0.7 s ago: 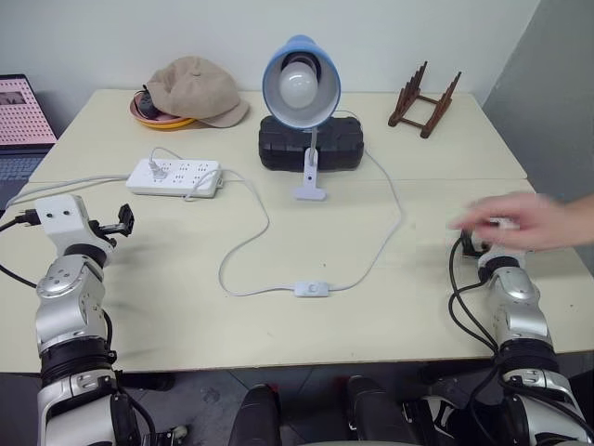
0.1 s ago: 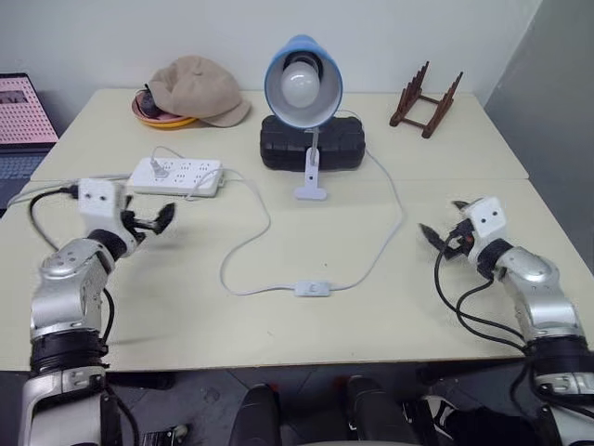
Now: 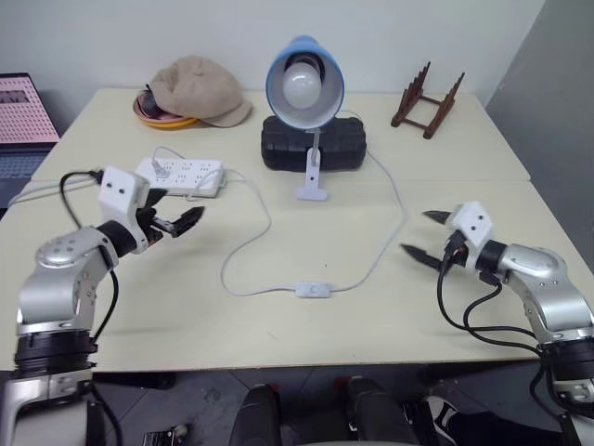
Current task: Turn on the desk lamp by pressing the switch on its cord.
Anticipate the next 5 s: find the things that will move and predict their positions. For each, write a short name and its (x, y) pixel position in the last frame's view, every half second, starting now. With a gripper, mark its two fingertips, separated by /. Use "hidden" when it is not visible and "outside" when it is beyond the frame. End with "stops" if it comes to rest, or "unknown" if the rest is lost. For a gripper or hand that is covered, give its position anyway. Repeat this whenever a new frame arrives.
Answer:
white inline cord switch: (312, 289) (312, 289) (312, 289) (311, 267) (311, 221) (311, 216) (310, 224) (310, 224) (308, 222) (305, 224) (303, 228)
left gripper: (168, 190)/(204, 207) (209, 221)/(232, 249) (249, 252)/(260, 292) (269, 259)/(279, 294) (281, 238)/(301, 249) (295, 228)/(311, 227) (310, 218)/(316, 214) (308, 220)/(314, 216) (304, 225)/(310, 222) (263, 230)/(280, 244) (223, 232)/(251, 263)
right gripper: (422, 213)/(400, 244) (379, 237)/(366, 266) (336, 261)/(331, 288) (320, 257)/(317, 276) (323, 217)/(315, 233) (323, 213)/(314, 230) (321, 220)/(313, 239) (321, 220)/(313, 239) (321, 218)/(312, 237) (318, 220)/(310, 237) (316, 223)/(309, 239)

